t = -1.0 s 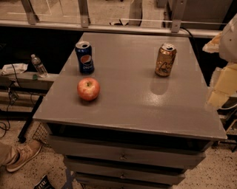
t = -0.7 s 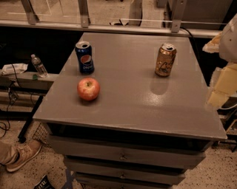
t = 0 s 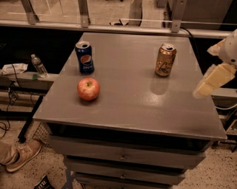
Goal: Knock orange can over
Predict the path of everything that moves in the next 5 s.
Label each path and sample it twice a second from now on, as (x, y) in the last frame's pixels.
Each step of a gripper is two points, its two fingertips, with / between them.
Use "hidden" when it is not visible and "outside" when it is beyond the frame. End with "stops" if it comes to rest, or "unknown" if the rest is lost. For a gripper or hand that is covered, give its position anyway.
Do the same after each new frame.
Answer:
orange can: (166, 60) (166, 60) (166, 60) (166, 60) (166, 60) (166, 60) (166, 60) (164, 61) (164, 61) (174, 60) (183, 58)
robot gripper: (196, 95)/(208, 51) (190, 85)/(208, 48) (183, 76)/(207, 46) (175, 68)/(203, 43) (166, 63)/(191, 38) (159, 64)/(181, 39) (155, 63)/(171, 44) (156, 61)/(164, 52) (158, 61)/(164, 53) (166, 60)/(172, 52) (175, 59)/(179, 52)

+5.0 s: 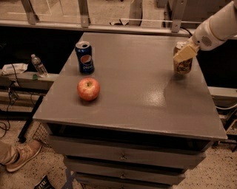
orange can: (183, 58) (179, 61) (172, 62) (165, 63) (160, 66) (156, 68) stops
robot gripper: (175, 59)/(179, 52) (171, 64)/(175, 55) (165, 67)/(169, 57) (158, 69)/(162, 59) (151, 72)/(155, 61) (147, 75)/(151, 63) (147, 76)/(150, 63) (146, 77)/(150, 64) (146, 81)/(150, 61) (147, 85)/(152, 56) (149, 83)/(153, 55)

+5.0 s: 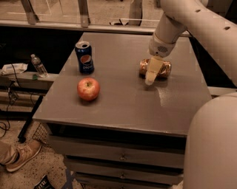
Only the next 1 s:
robot gripper: (149, 83)/(153, 55) (162, 75)/(166, 48) (180, 65)/(183, 38)

